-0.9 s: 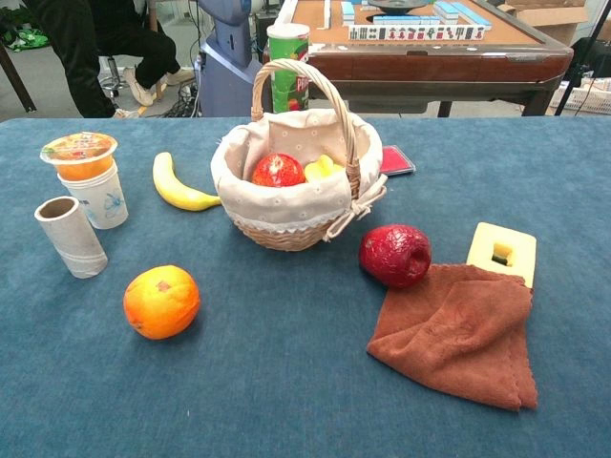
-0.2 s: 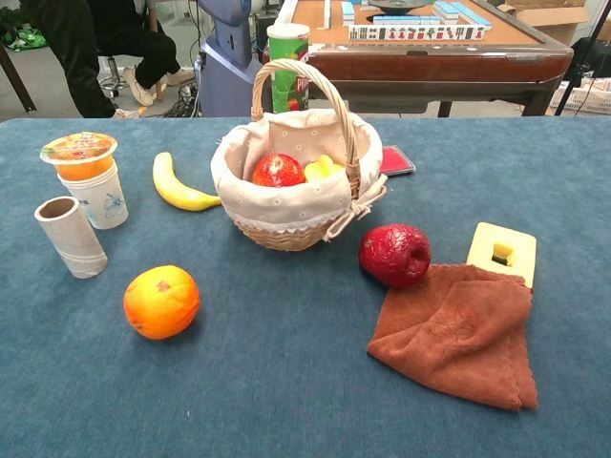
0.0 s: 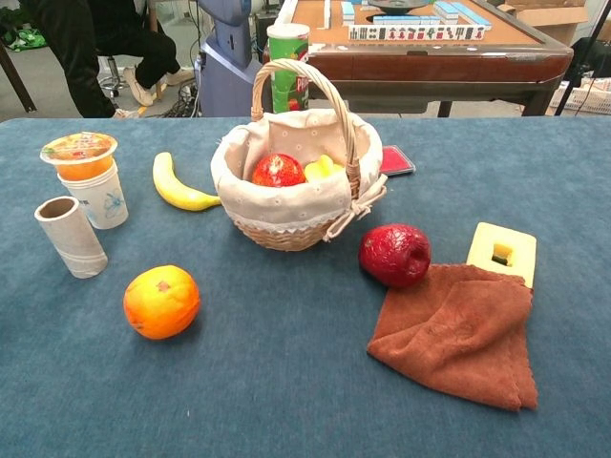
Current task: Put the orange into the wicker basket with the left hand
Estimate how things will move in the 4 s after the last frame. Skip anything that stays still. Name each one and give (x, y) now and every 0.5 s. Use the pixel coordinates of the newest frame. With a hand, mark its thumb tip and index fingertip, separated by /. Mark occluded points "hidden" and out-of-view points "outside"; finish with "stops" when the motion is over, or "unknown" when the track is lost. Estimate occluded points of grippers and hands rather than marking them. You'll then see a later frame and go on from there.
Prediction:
orange: (161, 302) (161, 302) (161, 302) (159, 302) (166, 225) (202, 146) (256, 159) (279, 202) (283, 210)
left robot hand: outside (40, 302)/(139, 177) (133, 343)/(226, 243) (133, 336)/(204, 264) (148, 262)/(200, 193) (192, 185)/(230, 114) (223, 158)/(257, 76) (160, 166)/(196, 70) outside

